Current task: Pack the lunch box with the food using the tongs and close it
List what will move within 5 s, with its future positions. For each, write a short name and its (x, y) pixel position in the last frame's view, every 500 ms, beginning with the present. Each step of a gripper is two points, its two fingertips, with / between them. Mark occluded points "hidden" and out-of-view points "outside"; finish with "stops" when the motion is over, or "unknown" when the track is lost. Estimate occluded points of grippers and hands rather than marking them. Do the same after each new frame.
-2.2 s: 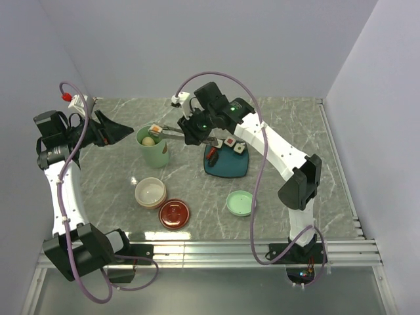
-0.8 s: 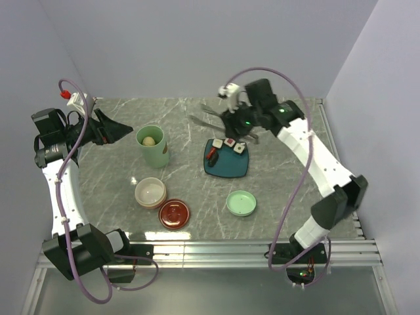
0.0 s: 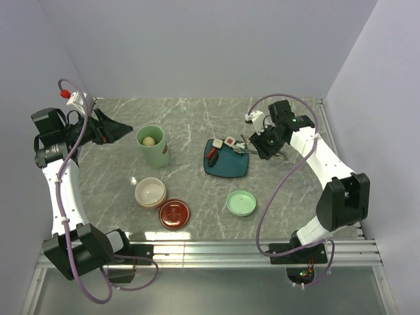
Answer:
metal tongs: (261, 149) (259, 152) (259, 153) (244, 143) (225, 134) (192, 135) (175, 136) (189, 129) (224, 137) (254, 147) (253, 146)
sushi roll with green centre: (239, 148) (240, 148) (239, 149) (219, 136) (196, 126) (163, 129) hidden hidden hidden hidden hidden
robot's right gripper: (261, 157)/(268, 149) (260, 160)/(267, 153) (260, 162)/(267, 155) (262, 162)/(267, 156) (226, 139)/(230, 133) (187, 140)/(191, 134) (176, 146)/(182, 138) (181, 142)/(188, 133) (242, 144)/(249, 137) (256, 156)/(262, 148) (254, 155)/(261, 147)

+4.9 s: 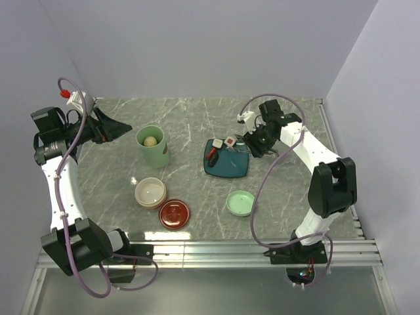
metal tongs: (253, 147) (251, 145) (251, 139) (224, 127) (196, 133) (186, 140) (180, 140) (187, 137) (232, 130) (245, 142) (245, 144)
sushi roll with red centre: (230, 142) (231, 141) (230, 132) (196, 120) (166, 129) (158, 137) (156, 138) stops
robot's right gripper: (254, 156)/(261, 148) (252, 153)/(258, 146) (254, 150)/(259, 145) (227, 130)/(232, 123) (195, 145)/(198, 139) (185, 147)/(188, 141) (182, 148)/(186, 140) (183, 147)/(188, 137) (236, 145)/(242, 138) (247, 151)/(253, 143) (247, 153)/(253, 145)

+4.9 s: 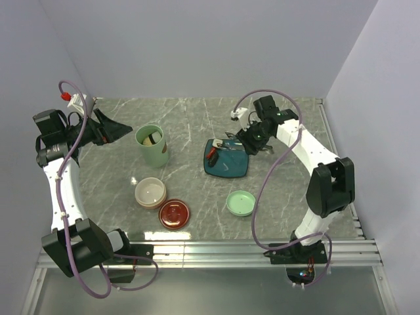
metal tongs: (245, 144) (243, 145) (240, 145) (239, 142) (228, 129) (193, 121) (175, 132) (172, 135) (187, 133) (229, 153) (239, 160)
sushi roll with pale centre: (217, 144) (217, 143) (217, 143) (216, 139) (203, 123) (163, 113) (148, 128) (147, 139) stops
robot's right gripper: (247, 153)/(254, 145) (244, 154)/(250, 147) (240, 153)/(246, 146) (241, 152)/(245, 146) (234, 129)/(239, 124) (192, 127)/(196, 120) (176, 141)/(180, 135) (172, 144)/(178, 135) (191, 137)/(197, 128) (236, 158)/(243, 152) (239, 170)/(246, 164)

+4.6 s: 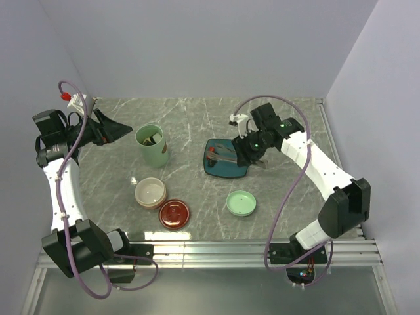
metal tongs: (238, 157) (239, 160) (240, 163) (240, 166) (238, 164) (236, 162) (235, 162) (237, 162) (237, 163) (239, 158) (226, 157)
black spiky food piece: (213, 159) (214, 159) (215, 158) (215, 158) (215, 157) (215, 157) (217, 155) (219, 154) (220, 153) (221, 148) (204, 150)
robot's right gripper: (238, 165)/(245, 159) (236, 169)/(244, 163) (233, 172)/(241, 165) (241, 174)/(248, 166) (244, 168)/(252, 161) (235, 170)/(243, 164) (236, 169)/(243, 165) (240, 169)/(247, 164) (238, 170)/(245, 165) (245, 166)/(251, 163) (231, 161)/(235, 157)

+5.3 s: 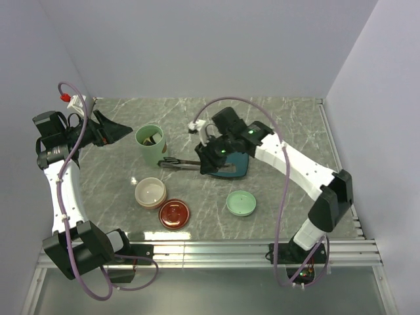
metal tongs: (197, 166) (176, 183) (174, 184) (172, 184) (188, 177) (211, 167) (234, 157) stops
black spiky food piece: (168, 162) (150, 186) (149, 191) (148, 196) stops
robot's right gripper: (201, 172)/(204, 167) (183, 189)/(185, 184) (180, 192)/(182, 187) (176, 192)/(179, 184) (183, 181)/(187, 173) (228, 158)/(237, 154) (231, 163)/(242, 159) (228, 162)/(239, 159) (228, 166)/(237, 163) (233, 165)/(239, 162) (236, 165)/(240, 163)

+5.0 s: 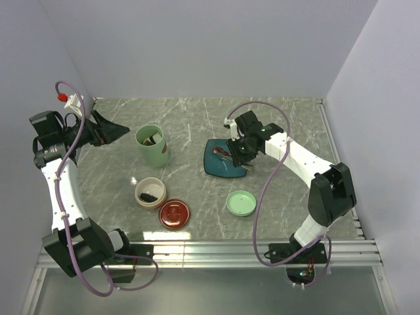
metal tongs: (233, 159) (233, 159) (205, 173) (180, 180) (178, 181) (183, 177) (236, 160) (261, 156) stops
red sausage piece: (220, 151) (210, 150) (176, 169) (151, 181) (150, 182) (152, 191) stops
robot's right gripper: (235, 165)/(240, 162) (236, 166)/(240, 163) (209, 178)/(211, 174) (185, 185)/(187, 181) (182, 188)/(185, 183) (185, 185)/(189, 178) (241, 159)/(244, 153) (266, 164)/(267, 157) (269, 168)/(271, 157) stops

